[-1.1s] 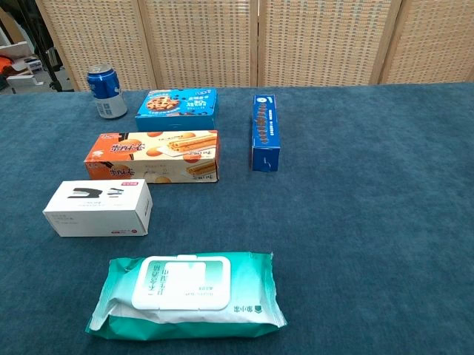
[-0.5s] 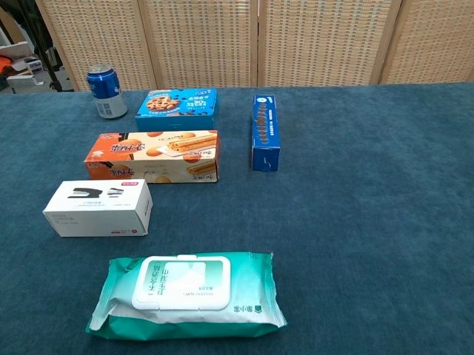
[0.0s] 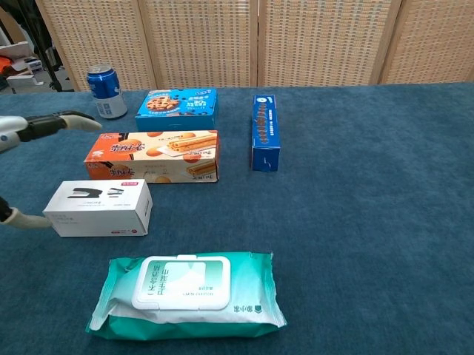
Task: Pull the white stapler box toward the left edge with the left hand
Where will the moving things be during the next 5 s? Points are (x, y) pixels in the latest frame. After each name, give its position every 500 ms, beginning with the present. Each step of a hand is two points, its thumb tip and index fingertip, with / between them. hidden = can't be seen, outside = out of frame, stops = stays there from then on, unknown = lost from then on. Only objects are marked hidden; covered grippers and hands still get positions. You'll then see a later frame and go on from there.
white stapler box: (99, 208) (99, 208) (70, 201) (20, 193) (1, 209) hidden (0, 230) (1, 231) hidden hidden hidden
left robot hand: (50, 223)/(101, 127) (93, 238)/(132, 153) (68, 223)/(94, 174) (29, 196)/(47, 160) outside outside outside outside outside outside outside

